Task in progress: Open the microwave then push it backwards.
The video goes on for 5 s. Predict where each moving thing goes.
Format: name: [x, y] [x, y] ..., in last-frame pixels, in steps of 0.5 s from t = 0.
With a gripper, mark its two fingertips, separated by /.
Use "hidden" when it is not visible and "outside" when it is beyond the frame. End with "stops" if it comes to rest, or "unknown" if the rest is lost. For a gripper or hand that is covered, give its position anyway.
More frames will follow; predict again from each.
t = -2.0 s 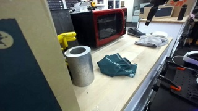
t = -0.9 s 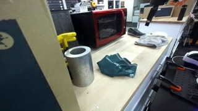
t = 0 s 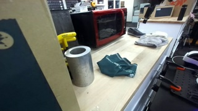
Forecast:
red microwave door: [110, 26] [110, 26] [110, 26] [110, 26] [110, 26] [110, 26] [109, 27] [113, 27] [117, 27] stops
gripper: [147, 19]/[144, 23] [141, 17]/[138, 21] [126, 16]/[123, 20] [121, 18]/[119, 21] [121, 19]/[120, 20] [121, 19]/[120, 20] [122, 19]/[121, 20] [128, 20]/[128, 21] [139, 22]/[138, 23] [147, 9]/[150, 11] outside

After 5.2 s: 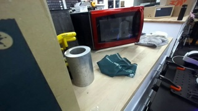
red microwave door: [117, 27] [117, 27] [117, 27] [119, 28] [121, 28] [123, 28] [125, 29] [126, 30] [127, 32] [126, 33] [126, 33]
gripper: outside [125, 7]/[122, 9] [123, 9]/[118, 10] [121, 8]/[117, 8] [120, 11]/[118, 11] [119, 13]/[119, 12] [120, 13]/[121, 11] [120, 14]/[121, 10] [119, 12]/[122, 6] [121, 7]/[124, 4] [126, 13]/[127, 14]

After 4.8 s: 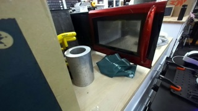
red microwave door: [126, 33] [126, 33] [126, 33] [126, 33] [126, 33] [127, 33] [130, 32] [132, 31] stops
gripper: [124, 9]/[126, 9] [126, 15]/[126, 17] [121, 16]/[121, 17] [123, 16]/[123, 17] [123, 17]/[123, 17] [123, 17]/[123, 17] [123, 16]/[123, 17] [122, 18]/[123, 20] [118, 20]/[119, 23] [118, 15]/[119, 15] [116, 19]/[118, 18]

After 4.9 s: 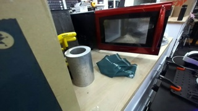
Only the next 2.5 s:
gripper: [117, 18]/[119, 18] [115, 17]/[117, 17] [116, 15]/[117, 14] [121, 8]/[123, 8] outside outside

